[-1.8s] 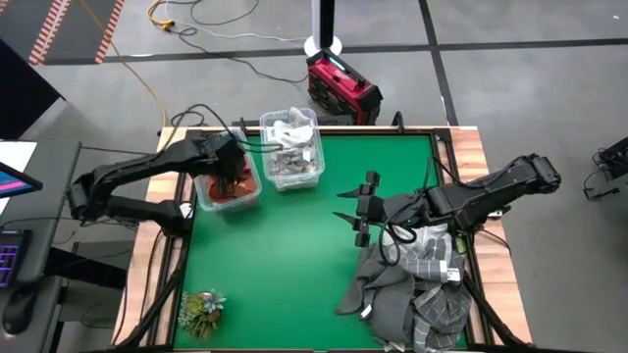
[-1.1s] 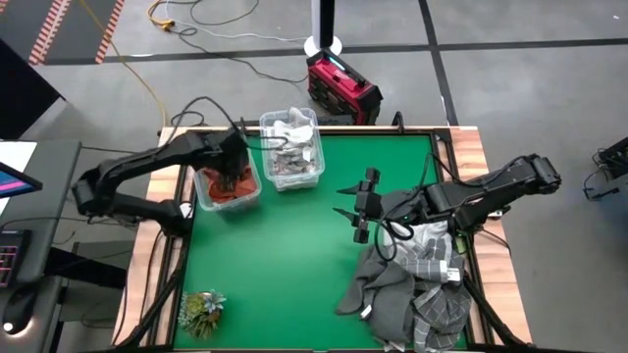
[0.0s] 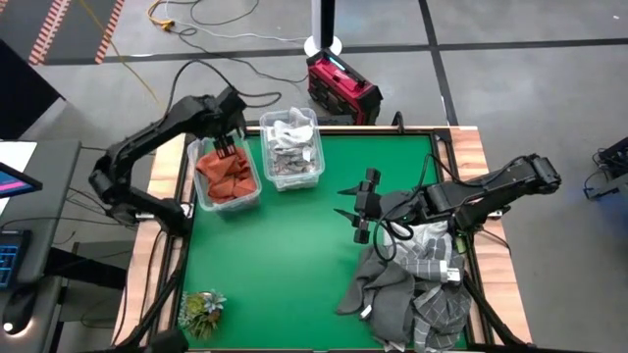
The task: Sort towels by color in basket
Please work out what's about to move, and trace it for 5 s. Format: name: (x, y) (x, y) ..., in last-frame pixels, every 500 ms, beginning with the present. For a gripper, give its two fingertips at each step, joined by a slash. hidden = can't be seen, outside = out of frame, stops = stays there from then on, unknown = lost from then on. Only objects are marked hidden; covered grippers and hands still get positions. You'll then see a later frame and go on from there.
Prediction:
clear plastic basket: (225, 175) (224, 176) (224, 175) (226, 166) (228, 158) (230, 152) stops
rust orange towel: (227, 176) (226, 177) (226, 176) (228, 166) (230, 155) (232, 148) stops
dark gray towel: (380, 295) (380, 295) (380, 295) (380, 295) (380, 295) (380, 295) (380, 295) (380, 295) (380, 295) (380, 295) (372, 281)
robot's left gripper: (219, 123)/(224, 137) (220, 131)/(223, 142) (223, 140)/(223, 142) (233, 133)/(233, 136) (234, 114)/(234, 117) (235, 104)/(236, 110) (235, 103)/(237, 116) (233, 112)/(235, 124) (242, 96)/(245, 110) (274, 176)/(271, 190) (276, 233)/(269, 248)
robot's right gripper: (335, 210)/(338, 193) (335, 211)/(338, 194) (335, 211)/(338, 194) (335, 211)/(338, 194) (335, 211)/(338, 194) (335, 211)/(338, 194) (335, 211)/(338, 194) (335, 211)/(338, 194) (337, 212)/(340, 195) (360, 239)/(360, 223) (381, 276)/(382, 261)

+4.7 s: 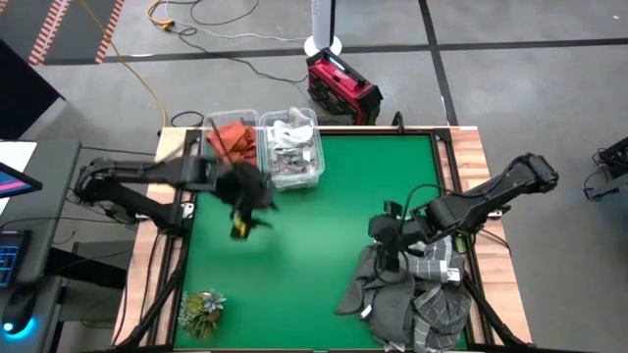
dark gray towel: (380, 295) (367, 271) (355, 247) (336, 212) (312, 222) (309, 221) (310, 223) (310, 227) (291, 191) (272, 155) (255, 128)
robot's left gripper: (277, 213)/(272, 228) (273, 235)/(267, 250) (275, 221)/(271, 236) (301, 204)/(300, 221) (311, 198)/(311, 217) (319, 197)/(319, 216) (320, 197)/(320, 216) (319, 201)/(318, 220) (316, 204)/(316, 205) (276, 130)/(276, 130) (244, 106)/(244, 107)
robot's right gripper: (371, 252)/(373, 237) (379, 283)/(380, 268) (374, 265)/(374, 264) (350, 205)/(351, 203) (323, 203)/(323, 202) (313, 206)/(314, 205) (311, 209)/(312, 207) (307, 213)/(308, 212) (311, 220)/(312, 213) (327, 207)/(333, 190) (332, 208)/(338, 192)

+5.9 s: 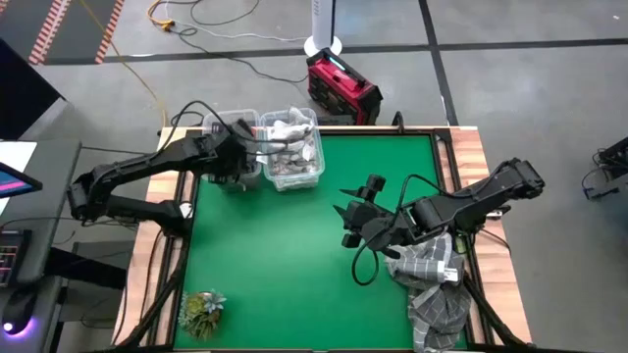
robot's left gripper: (228, 147)/(228, 148) (235, 139)/(235, 139) (234, 155)/(234, 157) (237, 155)/(238, 164) (230, 140)/(232, 152) (233, 142)/(235, 155) (235, 134)/(236, 141) (232, 132)/(232, 135) (252, 152)/(253, 156) (261, 163)/(262, 172) (261, 162)/(261, 169)

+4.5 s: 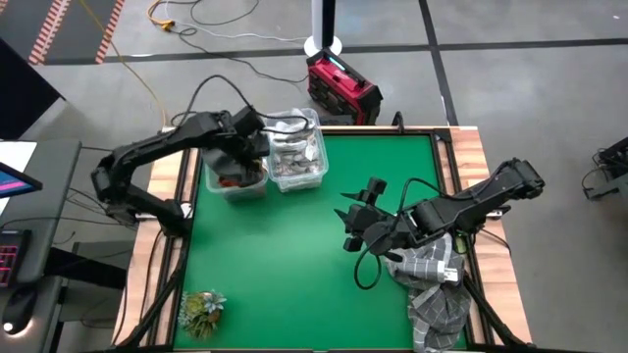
robot's left gripper: (261, 163)/(262, 172) (261, 162)/(261, 169) (258, 166)/(258, 166) (247, 165)/(247, 165) (242, 171)/(242, 172) (246, 158)/(247, 168) (232, 129)/(235, 139) (239, 148)/(241, 157) (230, 129)/(233, 139) (223, 161)/(224, 169) (227, 151)/(228, 160)

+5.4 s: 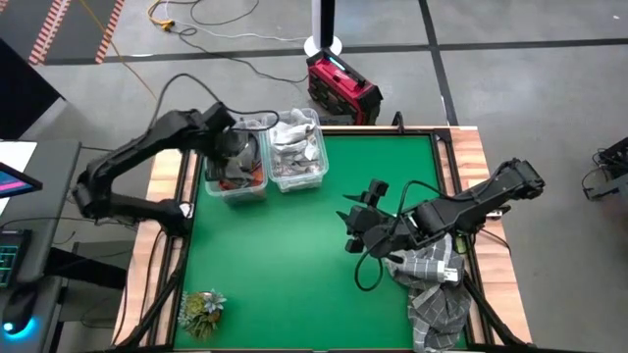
gray plaid towel: (434, 291) (434, 291) (434, 291) (434, 291) (434, 291) (434, 291) (433, 290) (422, 281) (388, 262) (370, 254) (356, 252)
white towel: (417, 242) (417, 242) (417, 242) (417, 242) (417, 242) (417, 242) (417, 242) (415, 240) (406, 237) (398, 236) (392, 235)
robot's left gripper: (226, 152)/(226, 161) (230, 186)/(229, 196) (221, 174)/(220, 182) (228, 170)/(228, 177) (269, 201)/(268, 209) (264, 216)/(263, 224) (260, 220)/(259, 228) (265, 201)/(265, 209) (299, 191)/(299, 203) (310, 171)/(313, 193) (330, 194)/(326, 217)
robot's right gripper: (337, 210)/(343, 194) (336, 206)/(343, 191) (336, 207)/(343, 191) (336, 208)/(342, 193) (367, 241)/(370, 227) (403, 272)/(408, 258) (416, 278)/(417, 271) (388, 241)/(388, 241) (336, 193)/(336, 193) (316, 186)/(316, 185) (310, 181)/(310, 180)

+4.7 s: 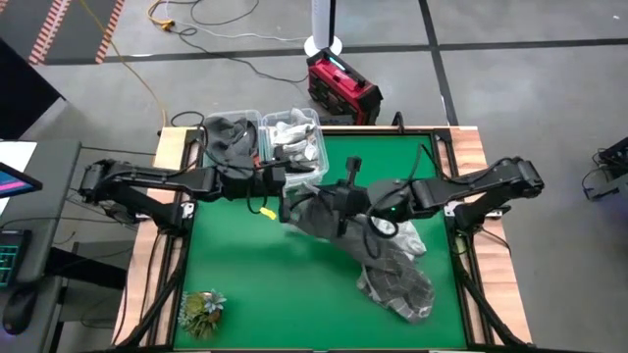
gray plaid towel: (365, 251) (350, 252) (330, 245) (302, 229) (244, 178) (185, 127) (162, 93) (210, 98) (233, 114) (240, 137) (239, 145)
robot's left gripper: (316, 171)/(318, 194) (336, 203)/(329, 226) (330, 224)/(329, 226) (296, 190)/(296, 191) (245, 100)/(245, 100) (153, 45)/(154, 45) (137, 19)/(138, 19) (216, 40)/(217, 40) (228, 60)/(228, 60) (222, 122)/(222, 123) (223, 139)/(223, 140)
robot's right gripper: (312, 187)/(312, 186) (310, 176)/(311, 176) (312, 167)/(313, 164) (340, 175)/(347, 156) (343, 189)/(351, 172) (337, 189)/(346, 173) (335, 187)/(344, 171) (335, 185)/(344, 169) (334, 191)/(343, 175) stops

